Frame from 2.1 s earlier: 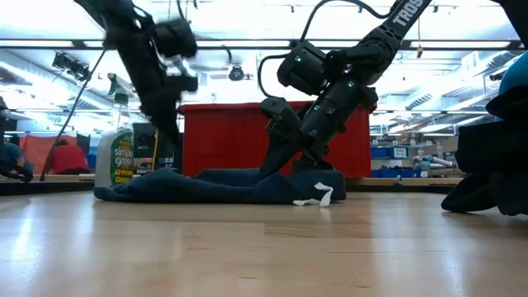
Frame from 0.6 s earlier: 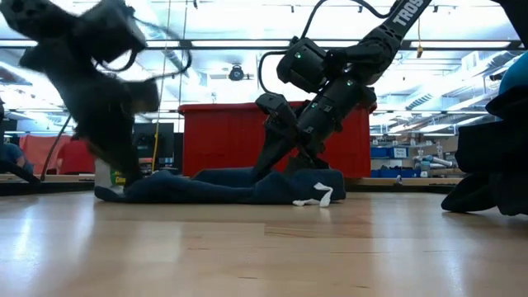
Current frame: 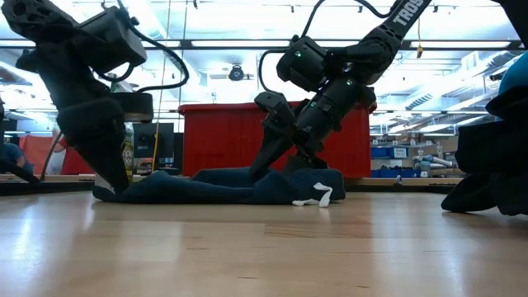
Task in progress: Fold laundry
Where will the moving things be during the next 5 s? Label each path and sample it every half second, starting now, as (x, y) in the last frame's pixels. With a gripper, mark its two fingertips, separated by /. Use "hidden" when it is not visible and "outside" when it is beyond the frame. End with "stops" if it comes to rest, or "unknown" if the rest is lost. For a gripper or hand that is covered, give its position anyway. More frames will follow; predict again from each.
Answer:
navy shorts with white drawstring: (224, 186) (224, 186) (222, 186) (211, 186) (209, 186) (205, 186) (201, 188) stops
robot's left gripper: (123, 195)/(122, 194) (137, 184)/(137, 184) (132, 164)/(132, 164) (88, 159)/(88, 159) (99, 158)/(99, 158) (75, 171)/(75, 171) (82, 165)/(83, 162) (105, 156)/(100, 155) (144, 158)/(141, 157) (142, 182)/(135, 182) (137, 197)/(130, 198)
robot's right gripper: (249, 173)/(266, 190) (249, 173)/(266, 190) (250, 174)/(267, 191) (260, 146)/(275, 158) (226, 156)/(235, 160) (232, 201)/(246, 200) (231, 200)/(245, 199) (226, 190)/(240, 191) (240, 165)/(249, 171) (269, 167)/(275, 171) (267, 164)/(273, 170)

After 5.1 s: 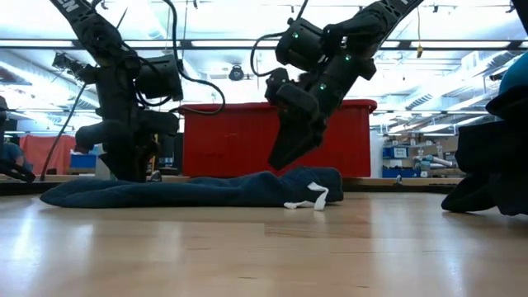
navy shorts with white drawstring: (198, 190) (199, 190) (199, 190) (200, 190) (203, 188) (207, 187) (212, 185) (216, 183) (222, 182) (229, 184) (237, 185)
robot's left gripper: (136, 200)/(131, 201) (135, 193)/(134, 193) (149, 190)/(147, 190) (148, 186)/(144, 186) (150, 185)/(149, 185) (179, 156)/(179, 156) (184, 154)/(184, 154) (208, 129)/(208, 129) (178, 156)/(178, 156) (191, 160)/(191, 160) (195, 163)/(194, 164)
robot's right gripper: (268, 163)/(274, 169) (266, 158)/(272, 165) (262, 157)/(268, 165) (258, 154)/(265, 162) (268, 174)/(274, 178) (289, 197)/(294, 195) (295, 202)/(299, 200) stops

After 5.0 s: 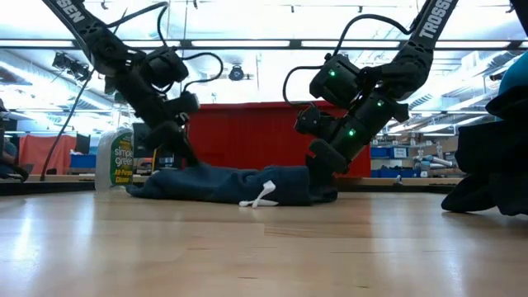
robot's left gripper: (195, 163)/(194, 164) (193, 155)/(195, 155) (163, 184)/(160, 184) (169, 194)/(167, 195) (167, 192)/(167, 193) (155, 174)/(155, 174) (138, 176)/(138, 177) (128, 175)/(128, 177) (187, 139)/(181, 131) (202, 156)/(204, 155) (199, 158)/(204, 154)
robot's right gripper: (293, 201)/(296, 199) (292, 200)/(296, 199) (291, 199)/(295, 198) (290, 198)/(294, 197) (289, 198)/(293, 196) (291, 199)/(296, 198) (292, 200)/(296, 199) (292, 200)/(296, 199) (290, 151)/(296, 156) (283, 150)/(291, 153) (286, 177)/(290, 173)

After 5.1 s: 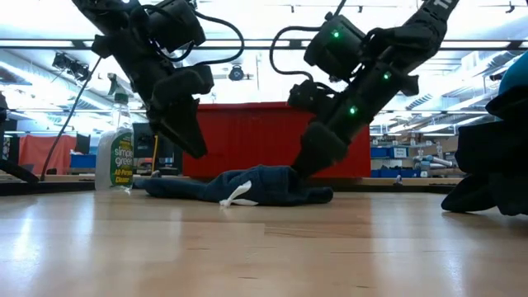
navy shorts with white drawstring: (238, 186) (242, 179) (253, 178) (261, 183) (263, 183) (266, 181) (267, 181) (266, 184) stops
robot's left gripper: (199, 158)/(204, 154) (199, 158)/(205, 154) (192, 145)/(197, 140) (194, 152)/(195, 150) (224, 194)/(229, 194) (220, 201)/(224, 202) (221, 201)/(225, 202) (221, 201)/(224, 202) (221, 200)/(226, 199) (207, 178)/(210, 176) (200, 157)/(199, 150)
robot's right gripper: (284, 180)/(288, 176) (279, 186)/(280, 185) (295, 143)/(296, 144) (312, 165)/(313, 165) (314, 165)/(316, 166) (325, 154)/(326, 155) (342, 178)/(345, 179) (373, 186)/(378, 189) (315, 120)/(324, 131) (292, 175)/(298, 177) (301, 196)/(303, 194)

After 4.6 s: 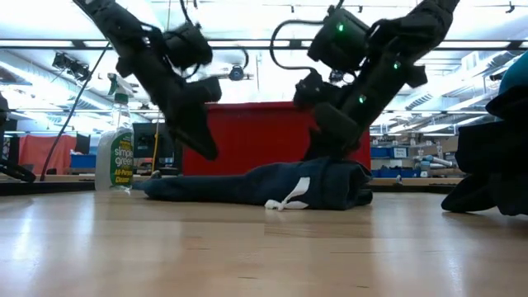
navy shorts with white drawstring: (265, 185) (265, 185) (264, 185) (263, 185) (265, 185) (263, 184) (257, 184) (251, 185) (251, 185) (251, 185) (254, 167)
robot's left gripper: (210, 165)/(213, 162) (186, 164)/(184, 159) (221, 146)/(219, 136) (168, 189)/(161, 188) (172, 200)/(167, 205) (192, 187)/(189, 191) (179, 128)/(154, 127) (202, 154)/(143, 174) (213, 173)/(163, 203) (220, 169)/(173, 197) (236, 189)/(186, 223)
robot's right gripper: (295, 181)/(300, 181) (291, 173)/(294, 174) (319, 141)/(317, 150) (319, 152)/(323, 159) (331, 201)/(336, 200) (323, 160)/(326, 171) (292, 132)/(298, 146) (271, 160)/(291, 183) (268, 160)/(293, 186) (265, 156)/(289, 182) (264, 155)/(289, 182)

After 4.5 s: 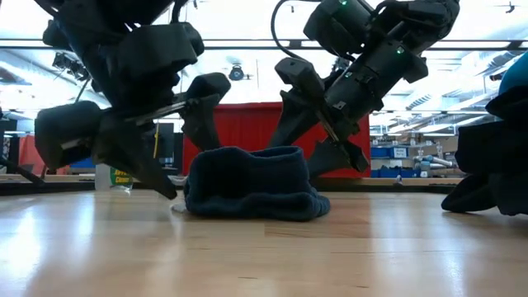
navy shorts with white drawstring: (251, 185) (254, 167) (257, 149) (240, 145) (202, 158) (193, 154) (189, 152) (203, 155) (210, 163) (215, 173) (219, 181)
robot's left gripper: (220, 169)/(173, 197) (236, 189)/(186, 223) (221, 180)/(219, 182) (206, 111)/(205, 110) (146, 136)/(145, 135) (136, 132)/(135, 131) (143, 106)/(143, 105) (170, 113)/(170, 112) (191, 130)/(192, 129) (191, 152)/(198, 147) (199, 132)/(195, 106)
robot's right gripper: (265, 156)/(289, 182) (264, 155)/(289, 182) (269, 136)/(291, 167) (269, 135)/(278, 149) (267, 196)/(264, 194) (234, 158)/(236, 161) (242, 213)/(240, 207) (259, 209)/(254, 210) (263, 194)/(259, 204) (261, 192)/(259, 203) (257, 189)/(256, 201)

